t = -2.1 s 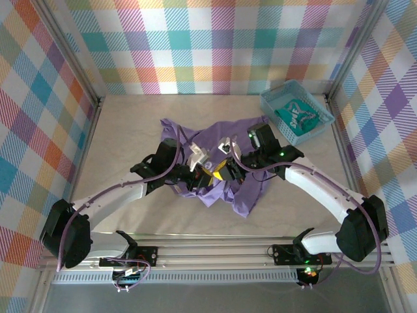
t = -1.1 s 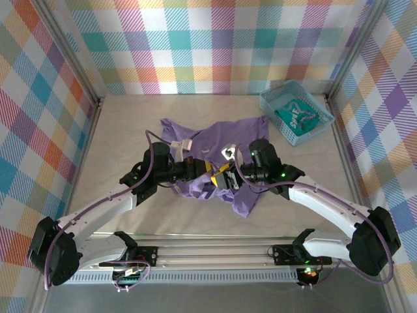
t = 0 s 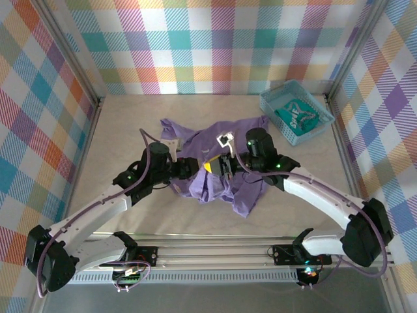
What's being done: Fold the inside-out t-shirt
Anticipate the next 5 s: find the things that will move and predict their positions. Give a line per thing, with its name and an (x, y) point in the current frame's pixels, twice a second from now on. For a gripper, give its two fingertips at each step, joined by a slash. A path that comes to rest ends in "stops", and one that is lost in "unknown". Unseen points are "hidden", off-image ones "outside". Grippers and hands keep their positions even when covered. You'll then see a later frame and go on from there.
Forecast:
robot's left gripper: (192, 164)/(199, 164) (175, 178)/(189, 178) (182, 185)/(197, 187) (189, 179)/(189, 179) (195, 176)/(195, 176) (188, 175)/(188, 175) (185, 174)/(185, 174) (170, 172)/(183, 173) (193, 171)/(202, 170) (199, 169)/(199, 169) (194, 176)/(194, 176)
robot's right gripper: (206, 165)/(206, 165) (201, 157)/(201, 157) (199, 153)/(199, 153) (200, 153)/(200, 153) (208, 172)/(216, 167) (211, 169)/(211, 169) (210, 174)/(210, 174) (206, 174)/(206, 174) (206, 174)/(206, 174) (206, 178)/(206, 177) (205, 182)/(211, 175)

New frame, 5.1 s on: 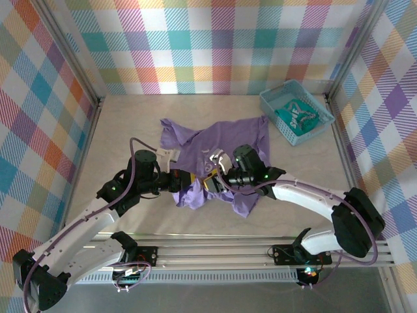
robot's left gripper: (193, 177)/(193, 177) (189, 178)/(189, 178) (194, 175)/(194, 175) (193, 174)/(193, 174) (167, 177)/(181, 174) (172, 192)/(183, 182) (170, 187)/(183, 180) (184, 184)/(199, 184) (192, 183)/(201, 183) (195, 181)/(199, 181) (175, 164)/(175, 164)
robot's right gripper: (204, 182)/(209, 176) (213, 164)/(213, 164) (211, 176)/(221, 163) (198, 179)/(199, 179) (208, 176)/(208, 176) (209, 173)/(210, 171) (221, 161)/(222, 160) (224, 155)/(224, 155) (224, 158)/(224, 158) (224, 158)/(224, 158) (237, 172)/(250, 170)

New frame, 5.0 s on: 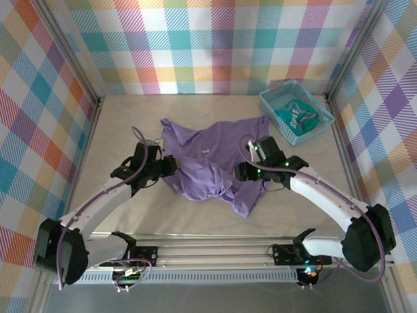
purple t-shirt: (216, 160) (213, 158) (188, 149) (190, 152) (190, 152) (190, 152) (190, 152) (191, 152) (190, 151) (185, 118) (198, 138)
robot's left gripper: (175, 164)/(175, 164) (155, 156)/(155, 156) (102, 123)/(102, 123) (126, 138)/(126, 138) (131, 141)/(131, 141) (131, 141)/(131, 141) (131, 141)/(131, 141) (131, 141)/(131, 141) (131, 139)/(131, 139) (60, 80)/(60, 80) (101, 82)/(102, 82)
robot's right gripper: (237, 173)/(250, 171) (244, 188)/(244, 188) (253, 139)/(253, 139) (250, 159)/(255, 159) (236, 178)/(247, 177) (240, 176)/(248, 177) (241, 174)/(247, 175) (247, 179)/(251, 179) (255, 155)/(255, 155) (309, 91)/(309, 91) (290, 79)/(290, 79)

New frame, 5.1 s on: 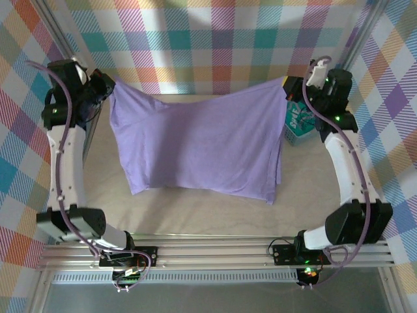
purple t-shirt: (201, 142) (182, 106) (176, 147) (179, 154) (181, 161) (182, 164) stops
robot's left gripper: (109, 80)/(109, 80) (37, 75)/(37, 75) (21, 61)/(21, 61) (108, 63)/(109, 62) (127, 90)/(140, 83) (198, 167)/(211, 171) (240, 193)/(247, 204) (239, 192)/(239, 193) (237, 188)/(238, 188) stops
robot's right gripper: (286, 79)/(286, 79) (321, 75)/(321, 75) (335, 73)/(335, 73) (264, 63)/(264, 63) (244, 100)/(253, 99) (256, 181)/(269, 181) (264, 182)/(265, 182) (257, 155)/(260, 157) (252, 175)/(261, 176) (252, 175)/(264, 175) (264, 171)/(269, 171)

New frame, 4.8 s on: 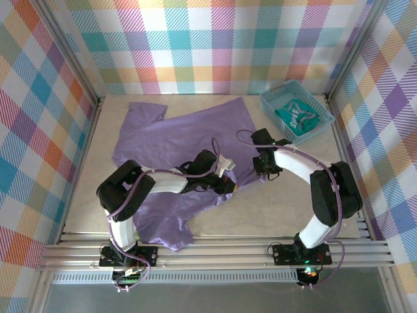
purple t-shirt: (183, 164) (183, 164) (183, 164) (183, 163) (183, 162) (186, 158) (193, 148) stops
robot's left gripper: (236, 187)/(236, 188) (236, 188)/(236, 188) (235, 188)/(235, 188) (236, 183)/(236, 183) (223, 175)/(230, 177) (188, 165)/(197, 162) (197, 141)/(207, 139) (178, 180)/(191, 179) (169, 220)/(183, 219) (176, 219)/(189, 219) (179, 220)/(190, 221)
robot's right gripper: (262, 170)/(269, 169) (261, 172)/(263, 172) (261, 171)/(261, 171) (261, 159)/(261, 159) (269, 148)/(269, 148) (271, 145)/(271, 145) (277, 136)/(277, 136) (274, 139)/(274, 139) (267, 144)/(267, 144) stops

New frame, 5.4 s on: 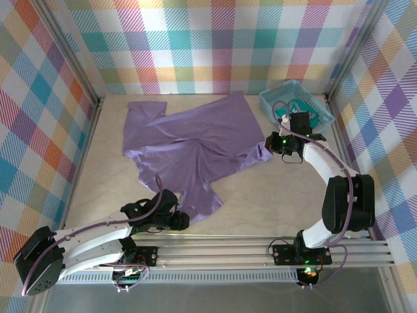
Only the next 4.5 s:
purple t-shirt: (193, 148) (193, 148) (193, 147) (192, 138) (184, 136) (197, 144) (165, 114) (191, 146) (198, 132) (191, 95)
robot's left gripper: (181, 222)/(188, 222) (182, 223)/(186, 223) (183, 220)/(183, 220) (135, 130)/(135, 130) (77, 69)/(77, 69) (124, 70)/(125, 70) (22, 87)/(22, 87) (70, 35)/(70, 35) (125, 56)/(125, 56) (104, 50)/(105, 50)
robot's right gripper: (266, 144)/(266, 144) (266, 144)/(266, 144) (266, 144)/(266, 144) (279, 116)/(279, 116) (320, 84)/(320, 84) (294, 75)/(294, 75) (344, 84)/(344, 84) (335, 67)/(335, 67) (280, 72)/(280, 72) (300, 63)/(300, 63)

